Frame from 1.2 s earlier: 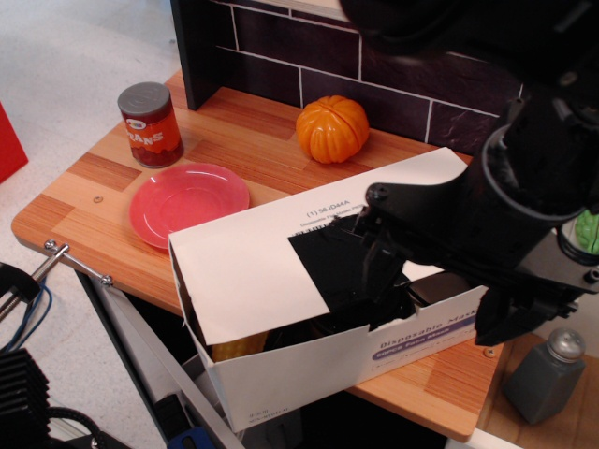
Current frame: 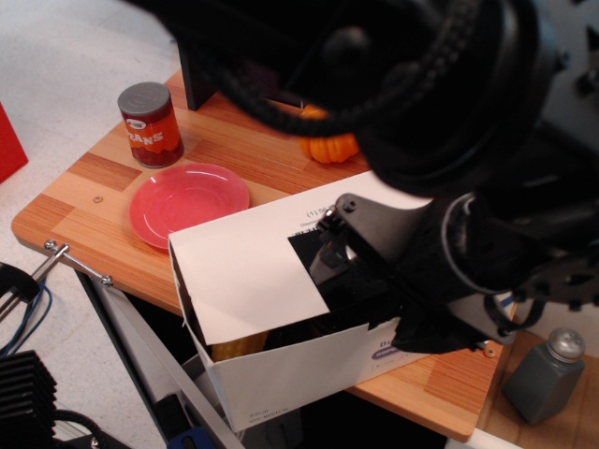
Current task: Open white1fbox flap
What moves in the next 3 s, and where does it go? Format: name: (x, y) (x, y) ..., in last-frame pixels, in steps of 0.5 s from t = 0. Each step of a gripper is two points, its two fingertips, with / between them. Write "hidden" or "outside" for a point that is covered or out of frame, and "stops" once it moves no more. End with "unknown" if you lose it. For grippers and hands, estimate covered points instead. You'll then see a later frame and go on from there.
white box flap with black tape: (335, 245) (334, 236) (333, 226) (323, 203) (309, 170) (294, 137) (285, 117)
black robot gripper: (316, 279)/(398, 344) (318, 271)/(396, 326) (319, 263)/(394, 307) (302, 230)/(367, 256) (271, 179)/(323, 185) (240, 129)/(279, 113) (221, 98)/(253, 70)

